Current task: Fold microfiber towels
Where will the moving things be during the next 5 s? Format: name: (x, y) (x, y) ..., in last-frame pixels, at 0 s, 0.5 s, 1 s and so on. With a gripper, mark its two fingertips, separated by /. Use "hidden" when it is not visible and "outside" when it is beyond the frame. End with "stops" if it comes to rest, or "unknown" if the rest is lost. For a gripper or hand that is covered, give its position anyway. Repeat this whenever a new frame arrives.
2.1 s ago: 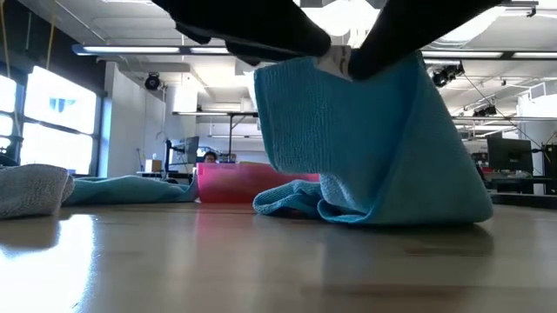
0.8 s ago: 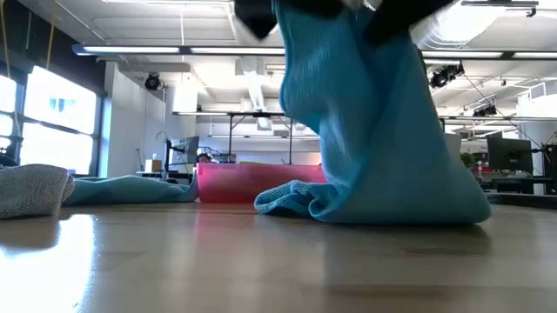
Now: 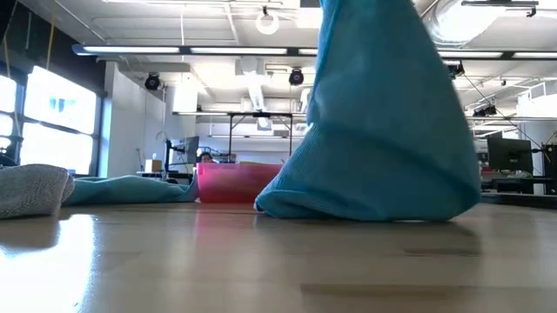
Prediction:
blue microfiber towel: (379, 106) (357, 101) (355, 102) (353, 103) (348, 106) (347, 106) stops
robot's right gripper: outside (378, 15)/(384, 17) (365, 30)/(372, 26) outside (375, 17)/(385, 22) (413, 41)/(422, 47) (411, 83)/(422, 88) (392, 87)/(408, 90) (388, 104)/(404, 104) (394, 99)/(412, 97) (391, 113)/(408, 109)

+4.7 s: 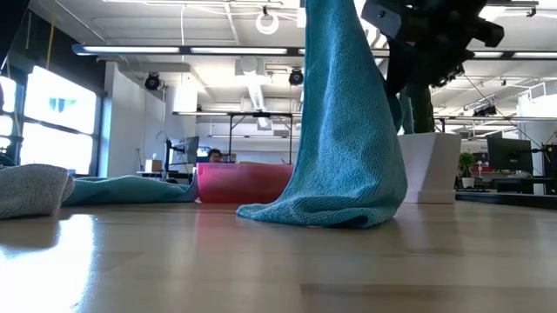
blue microfiber towel: (344, 106) (343, 106) (341, 107) (340, 108) (334, 104) (327, 98) (319, 92) (302, 81) (295, 80) (301, 85) (299, 66)
robot's right gripper: (389, 97)/(407, 96) (390, 120)/(404, 114) (380, 106)/(391, 103) (369, 114)/(378, 121) (368, 130)/(373, 134) (380, 111)/(380, 112) (420, 36)/(420, 36) outside outside outside outside

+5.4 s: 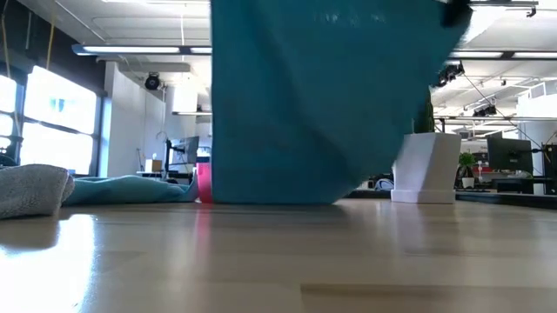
blue microfiber towel: (318, 87) (335, 113) (313, 139) (313, 191) (302, 196) (290, 201) (286, 202) (288, 201) (288, 204) (289, 207) (293, 209)
robot's left gripper: outside outside outside (191, 151)/(191, 151) (198, 165)/(198, 165) (187, 188)/(187, 188) (197, 183)/(197, 183) (204, 176)/(204, 176) (207, 174)/(207, 180) (207, 148)/(205, 159) (233, 190)/(231, 198)
robot's right gripper: (448, 28)/(448, 28) outside outside (431, 155)/(431, 155) (399, 163)/(399, 163) (383, 184)/(383, 184) (374, 189)/(374, 189) (372, 188)/(372, 188) (374, 189)/(370, 182) (394, 197)/(385, 192) (434, 223)/(420, 214)

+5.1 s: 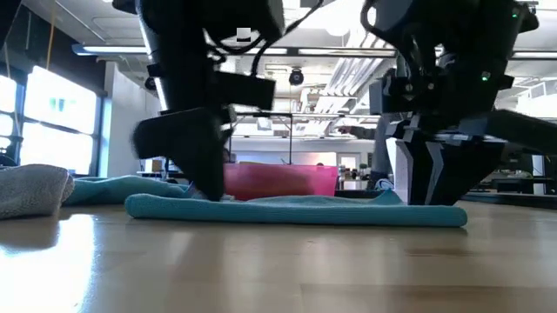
blue microfiber towel: (294, 210) (292, 211) (292, 211) (280, 214) (265, 215) (261, 215) (256, 217) (256, 217) (256, 217) (256, 217) (274, 185)
robot's left gripper: (219, 198)/(215, 206) (183, 163)/(176, 173) (205, 191)/(200, 198) (150, 168)/(127, 165) (105, 75)/(50, 40) (111, 73)/(61, 39) (126, 74)/(79, 45) (293, 114)/(285, 117) (333, 211)/(332, 239) (335, 232)/(336, 247) (329, 148)/(329, 148)
robot's right gripper: (431, 222)/(416, 214) (401, 190)/(387, 179) (395, 200)/(385, 193) (388, 220)/(376, 215) (344, 161)/(332, 160) (382, 217)/(368, 211) (404, 203)/(383, 200) (425, 217)/(404, 213) (474, 230)/(446, 224) (479, 228)/(449, 222) (376, 156)/(355, 149)

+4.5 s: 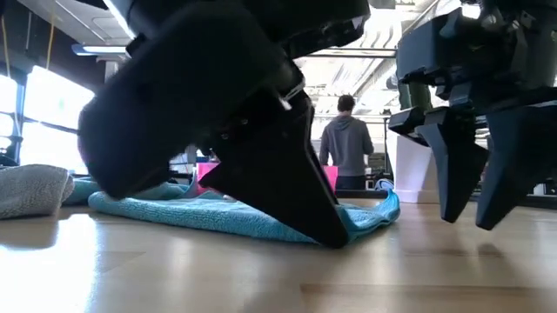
blue microfiber towel: (256, 217) (274, 185) (274, 178) (247, 186) (233, 182) (231, 184) (234, 150) (211, 180) (194, 209) (197, 214) (198, 217)
robot's left gripper: (335, 232)/(336, 247) (329, 148)/(329, 148) (326, 126)/(326, 126) (277, 143)/(277, 143) (243, 142)/(243, 142) (212, 149)/(212, 149) outside (134, 102)/(134, 102) (144, 164)/(144, 164) (142, 160)/(142, 161) (112, 148)/(105, 162)
robot's right gripper: (479, 228)/(449, 222) (376, 156)/(355, 149) (335, 175)/(319, 165) (368, 229)/(353, 214) (372, 229)/(359, 215) (387, 228)/(385, 227) (516, 87)/(515, 87) (329, 170)/(329, 170) (285, 186)/(285, 186) (277, 189)/(276, 188) (303, 168)/(293, 159)

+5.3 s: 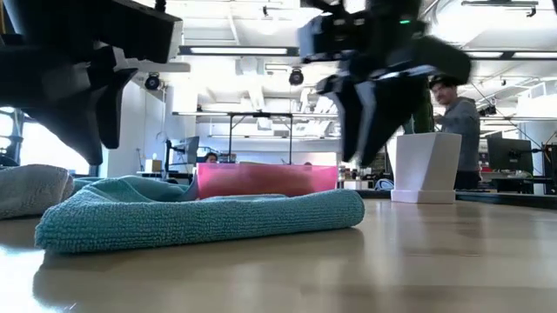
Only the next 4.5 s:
blue microfiber towel: (198, 217) (198, 217) (198, 217) (198, 217) (199, 217) (201, 216) (211, 209) (249, 183) (299, 147) (310, 125)
gray microfiber towel: (28, 190) (28, 190) (28, 190) (28, 190) (29, 192) (32, 195) (43, 196) (56, 194) stops
robot's left gripper: (110, 148)/(96, 163) (119, 78)/(114, 79) (102, 116)/(105, 102) (49, 166)/(82, 132) (42, 232)/(88, 201) (112, 231)/(151, 201) (149, 222)/(160, 214) (237, 151)/(237, 151) (304, 97)/(304, 96) (306, 74)/(306, 74)
robot's right gripper: (363, 166)/(347, 163) (351, 167)/(342, 165) (322, 144)/(315, 144) (302, 159)/(299, 157) (295, 164)/(292, 162) (296, 165)/(293, 163) (309, 179)/(304, 175) (337, 151)/(334, 145) (370, 107)/(373, 106) (373, 111)/(375, 109)

